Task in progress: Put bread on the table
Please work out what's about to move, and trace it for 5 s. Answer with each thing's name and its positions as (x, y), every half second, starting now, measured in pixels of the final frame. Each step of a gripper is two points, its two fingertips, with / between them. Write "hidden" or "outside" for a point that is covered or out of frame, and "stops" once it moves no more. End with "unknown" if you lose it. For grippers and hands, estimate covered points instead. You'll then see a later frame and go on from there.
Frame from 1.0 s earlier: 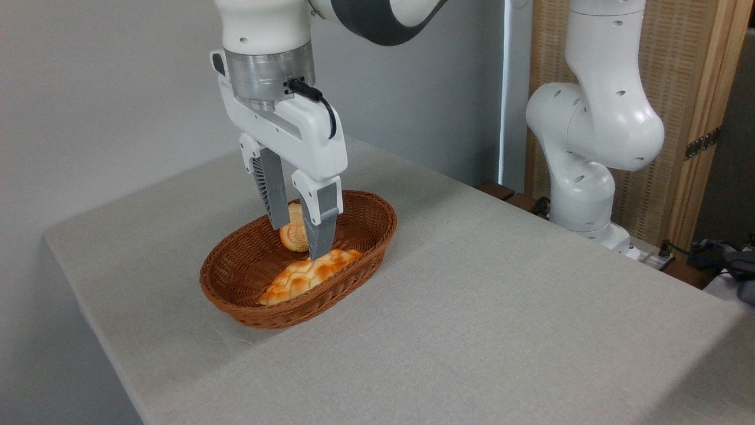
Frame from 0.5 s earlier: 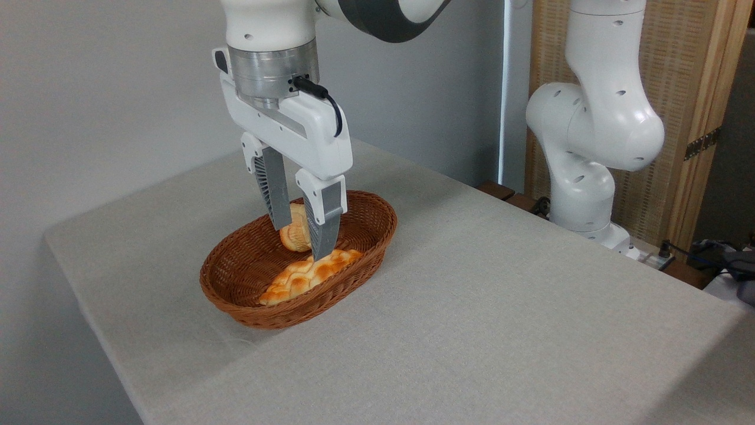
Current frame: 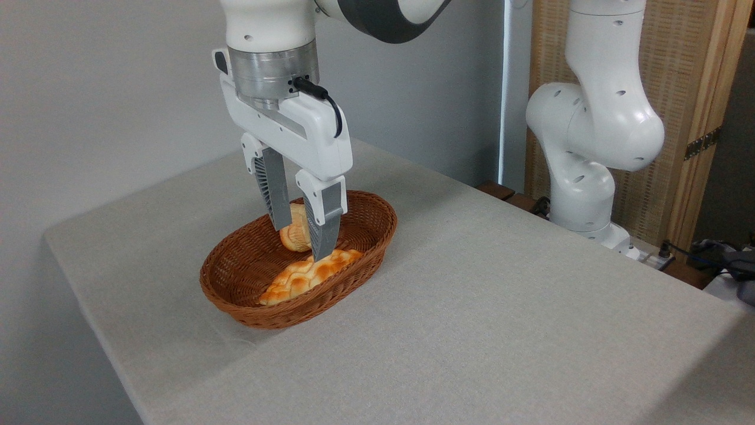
robot gripper: (280, 229)/(319, 261) (280, 229)/(319, 261) (286, 230)/(325, 262) (293, 232)/(332, 264) (298, 231)/(337, 261) (288, 218)/(328, 240) (277, 207)/(323, 218) (271, 215)/(319, 221) (274, 226)/(320, 230) (280, 227)/(318, 231) (286, 226)/(311, 232)

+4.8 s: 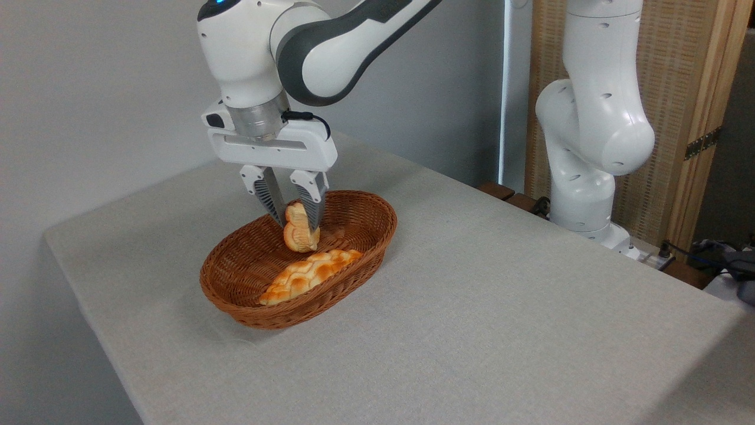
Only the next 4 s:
round knotted bread roll: (301, 227) (302, 228) (288, 228) (306, 249) (326, 272) (350, 331) (374, 390) (378, 391) (382, 393)
robot gripper: (284, 227)/(313, 233) (288, 224)/(309, 230) (272, 221)/(295, 229) (288, 240)/(313, 251) (304, 259)/(328, 274) (321, 277)/(347, 293) (339, 296)/(366, 312) (315, 277)/(348, 296) (292, 258)/(330, 281)

